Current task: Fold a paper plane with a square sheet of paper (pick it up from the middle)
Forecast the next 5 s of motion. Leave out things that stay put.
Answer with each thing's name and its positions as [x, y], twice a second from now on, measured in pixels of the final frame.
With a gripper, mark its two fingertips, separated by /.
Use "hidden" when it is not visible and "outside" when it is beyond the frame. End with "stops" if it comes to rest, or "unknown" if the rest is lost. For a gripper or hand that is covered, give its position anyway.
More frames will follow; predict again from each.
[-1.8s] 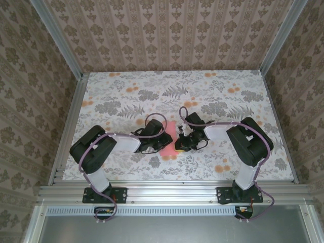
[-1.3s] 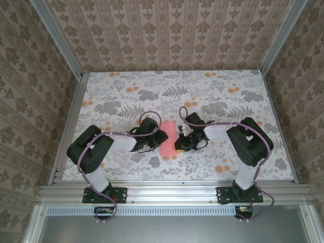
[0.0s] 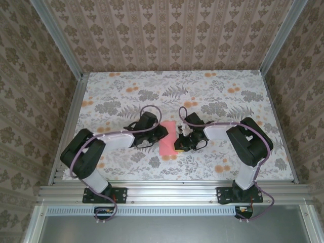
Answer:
robot's left gripper: [164, 134]/[166, 133] [166, 138]/[168, 136] [166, 138]/[168, 136] [166, 138]/[167, 137] [165, 140]/[167, 139] [165, 140]/[167, 139] [165, 140]/[167, 138] [162, 134]/[165, 133] [161, 139]/[163, 138] [162, 142]/[164, 141] [162, 142]/[164, 141]
robot's right gripper: [174, 150]/[175, 150] [174, 149]/[175, 150] [168, 147]/[169, 147] [168, 148]/[169, 148] [170, 151]/[171, 151] [174, 153]/[175, 153] [181, 155]/[183, 156] [178, 143]/[183, 144] [173, 141]/[178, 142] [172, 141]/[176, 142] [172, 141]/[175, 142]

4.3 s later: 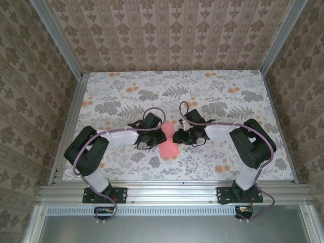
pink sheet of paper: [168, 140] [167, 139] [166, 139] [169, 140] [176, 141] [183, 142] [187, 143] [185, 143] [184, 143] [183, 143] [181, 142]
robot's left gripper: [162, 141]/[164, 140] [162, 142]/[164, 141] [162, 142]/[164, 141] [161, 137]/[165, 135] [146, 133]/[152, 130] [134, 135]/[141, 131] [137, 137]/[145, 133] [164, 140]/[170, 138] [167, 140]/[173, 139] [171, 140]/[176, 139] [173, 143]/[176, 143]
robot's right gripper: [173, 142]/[177, 142] [172, 141]/[176, 142] [170, 141]/[172, 142] [176, 138]/[176, 139] [209, 126]/[210, 126] [193, 141]/[194, 141] [175, 145]/[182, 144] [190, 141]/[196, 142] [190, 144]/[195, 146] [187, 147]/[192, 149] [186, 145]/[190, 147]

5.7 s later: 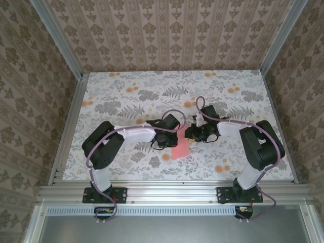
robot's left gripper: [172, 144]/[174, 144] [173, 144]/[180, 145] [180, 150]/[189, 157] [181, 150]/[190, 157] [180, 151]/[185, 155] [183, 151]/[183, 151] [180, 150]/[180, 150] [180, 149]/[180, 150] [177, 147]/[178, 147] [176, 145]/[176, 145] [176, 145]/[176, 145]

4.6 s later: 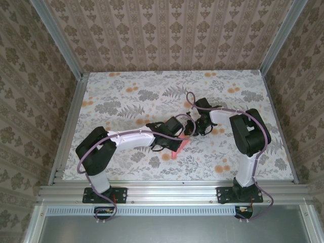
robot's right gripper: [184, 135]/[184, 135] [184, 135]/[184, 135] [184, 135]/[184, 135] [184, 136]/[184, 136] [183, 136]/[184, 136] [186, 133]/[187, 134] [182, 143]/[183, 143] [181, 144]/[181, 144] [182, 145]/[183, 145] [184, 141]/[185, 141] [187, 139]/[187, 139]

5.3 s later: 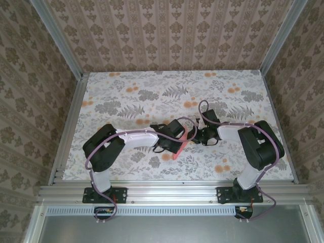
robot's left gripper: [175, 147]/[175, 147] [175, 147]/[175, 147] [175, 147]/[175, 147] [175, 147]/[175, 147] [175, 147]/[175, 147] [175, 147]/[175, 147] [174, 147]/[175, 147] [170, 146]/[173, 147] [169, 142]/[172, 143] [173, 145]/[173, 145] [174, 144]/[174, 144]
robot's right gripper: [187, 139]/[187, 139] [186, 137]/[187, 137] [182, 144]/[183, 144] [182, 146]/[182, 146] [181, 144]/[181, 145] [180, 148]/[180, 148] stops

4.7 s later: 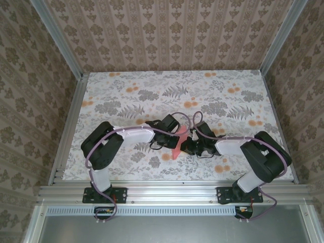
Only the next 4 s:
robot's right gripper: [180, 150]/[181, 150] [177, 151]/[178, 151] [176, 153]/[177, 153] [176, 153]/[176, 153] [175, 156]/[176, 156] [175, 156]/[175, 157] [175, 156]/[175, 156] [174, 158]/[174, 158] [174, 159]/[174, 159]

